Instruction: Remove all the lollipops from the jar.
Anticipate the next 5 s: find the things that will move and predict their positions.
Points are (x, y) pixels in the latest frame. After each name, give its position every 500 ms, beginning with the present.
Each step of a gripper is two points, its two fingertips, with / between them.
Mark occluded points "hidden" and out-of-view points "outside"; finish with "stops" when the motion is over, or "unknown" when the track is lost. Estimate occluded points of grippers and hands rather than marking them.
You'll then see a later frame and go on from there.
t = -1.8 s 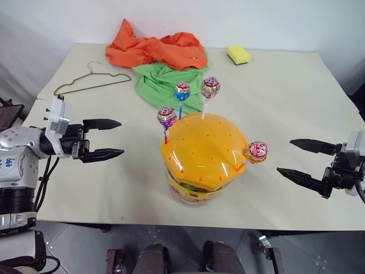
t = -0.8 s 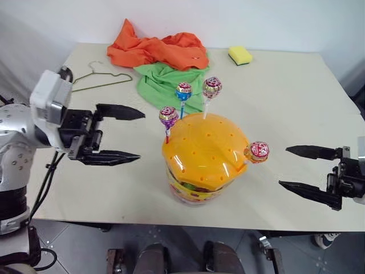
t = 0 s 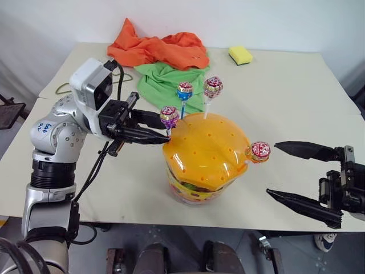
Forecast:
purple lollipop: (169, 120) (143, 98) (123, 117) (116, 133) (118, 132) stops
blue lollipop: (184, 96) (185, 91) (187, 89) (188, 88) (191, 88) (193, 86) (160, 56) (104, 107) (82, 136) hidden (83, 136)
pink lollipop with white stick: (212, 92) (211, 90) (213, 88) (214, 88) (217, 88) (218, 87) (216, 86) (219, 87) (221, 87) (221, 87) (224, 77)
orange lollipop: (257, 154) (247, 153) (244, 152) (245, 152) (247, 151) (248, 150) (246, 150) (249, 152) (252, 153) (251, 152) (251, 148)
left gripper: (176, 125)/(170, 139) (148, 98)/(148, 105) (127, 116)/(129, 121) (133, 98)/(137, 117) (181, 79)/(176, 111) (196, 83)/(196, 98) (164, 54)/(166, 59) (105, 104)/(106, 107) (86, 115)/(98, 122) (158, 87)/(161, 113) (222, 82)/(217, 106)
right gripper: (274, 145)/(266, 190) (275, 143)/(268, 185) (273, 138)/(266, 178) (272, 136)/(264, 173) (274, 138)/(264, 174) (280, 138)/(266, 173) (283, 132)/(270, 168) (275, 126)/(266, 161) (272, 125)/(263, 158) (282, 128)/(271, 163) (301, 134)/(282, 172)

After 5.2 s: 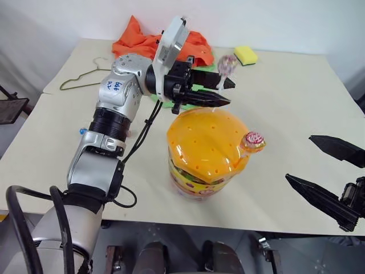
pink lollipop with white stick: (226, 71) hidden (258, 170) (277, 173) (278, 171) (276, 171) (274, 170) hidden (277, 171) stops
orange lollipop: (251, 146) (244, 148) (246, 150) (251, 149) (249, 149) (247, 149) (246, 148) (248, 148) (329, 59) (312, 107) (290, 138)
left gripper: (236, 86)/(231, 102) (189, 58)/(191, 60) (159, 73)/(160, 76) (149, 88)/(153, 96) (149, 89)/(154, 108) (141, 95)/(142, 121) (135, 101)/(131, 135) (136, 104)/(132, 139) (141, 101)/(137, 135) (142, 113)/(140, 143) (143, 127)/(143, 154)
right gripper: (309, 138)/(286, 175) (301, 131)/(282, 171) (294, 119)/(281, 157) (285, 128)/(274, 167) (269, 136)/(259, 178) (246, 138)/(238, 183) (226, 142)/(222, 182) (221, 155)/(221, 160) (299, 66)/(295, 71) (303, 118)/(300, 121) (298, 156)/(294, 158)

